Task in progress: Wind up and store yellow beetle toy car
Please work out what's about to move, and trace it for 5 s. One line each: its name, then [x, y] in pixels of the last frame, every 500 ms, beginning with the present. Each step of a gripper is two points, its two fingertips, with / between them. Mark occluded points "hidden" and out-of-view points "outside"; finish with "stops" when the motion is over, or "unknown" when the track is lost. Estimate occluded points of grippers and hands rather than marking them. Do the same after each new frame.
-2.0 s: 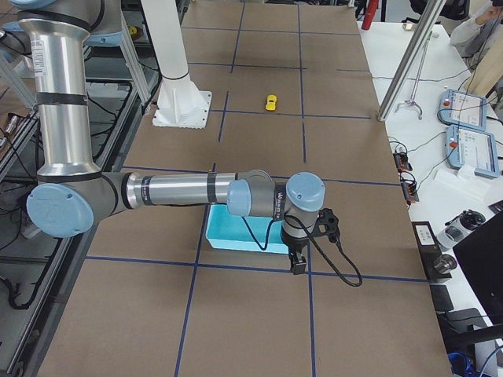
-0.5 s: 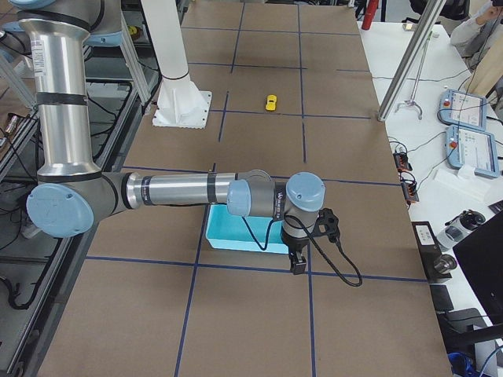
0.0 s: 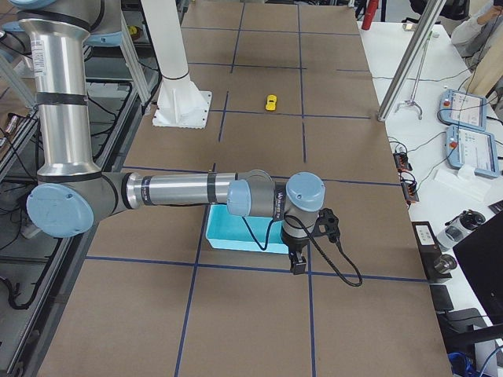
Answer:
robot's left gripper: outside/[279, 5] outside/[285, 3] [287, 3]/[282, 10] [290, 26]/[277, 31] [278, 55]/[261, 55] [274, 81]/[257, 79] [276, 96]/[260, 93] [277, 104]/[260, 102] [274, 108]/[258, 106] [276, 110]/[260, 108] [274, 111]/[262, 110]

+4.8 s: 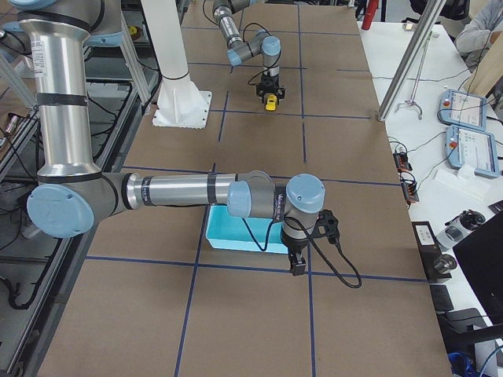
yellow beetle toy car: [271, 103] [271, 100] [272, 98] [271, 96] [268, 98] [267, 100] [267, 100] [268, 100] [269, 99] [270, 96] [270, 92]

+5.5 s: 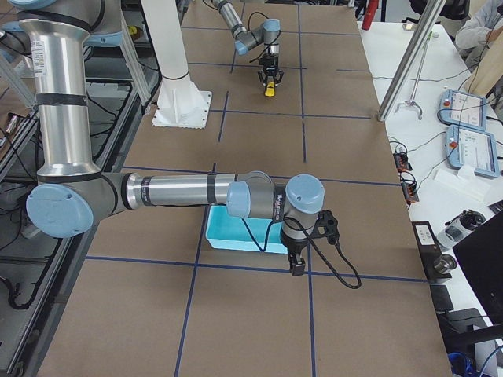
yellow beetle toy car: [270, 89] [270, 91] [270, 93] [263, 144] [259, 178] hidden hidden [258, 181] stops
robot's left gripper: [272, 99]/[264, 99] [273, 94]/[265, 94] [279, 88]/[264, 88] [284, 82]/[268, 81] [296, 59]/[280, 60] [299, 42]/[285, 45] [305, 19]/[297, 27] [299, 1]/[296, 9] [288, 1]/[286, 8] [283, 2]/[281, 9] [276, 1]/[275, 6]
robot's right gripper: [286, 243]/[293, 271] [286, 243]/[292, 271] [286, 243]/[292, 271] [286, 243]/[293, 271] [286, 242]/[293, 270] [291, 231]/[299, 258] [292, 202]/[307, 225] [288, 210]/[304, 234] [263, 211]/[282, 233] [264, 192]/[286, 210] [263, 162]/[285, 175]

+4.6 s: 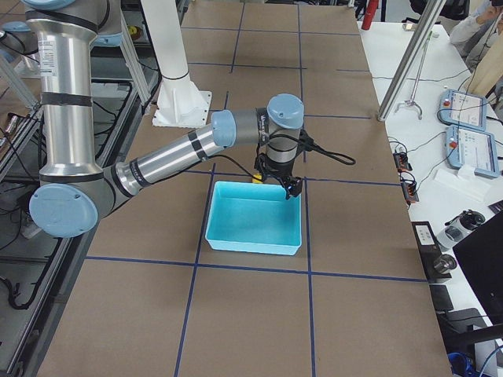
yellow beetle toy car: [258, 181] [258, 181] [258, 181] [258, 181] [258, 181] [257, 181] [257, 181] [254, 176] [252, 171] [250, 191] [249, 216]
robot's right gripper: [265, 183]/[287, 199] [263, 154]/[285, 166] [257, 154]/[279, 162] [254, 171]/[275, 177] [248, 176]/[268, 181] [246, 180]/[266, 183] [251, 182]/[261, 184] [251, 174]/[261, 176] [248, 163]/[259, 165] [241, 189]/[252, 191] [243, 214]/[254, 215]

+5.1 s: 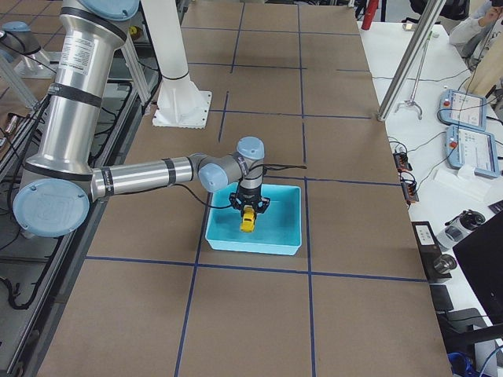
robot's right gripper: [243, 215]/[254, 217] [245, 225]/[257, 226] [247, 219]/[259, 220] [246, 214]/[257, 216] [242, 211]/[259, 214] [240, 203]/[262, 210] [245, 207]/[265, 223] [250, 225]/[265, 247] [257, 231]/[255, 257] [257, 237]/[250, 264] [253, 242]/[246, 269]

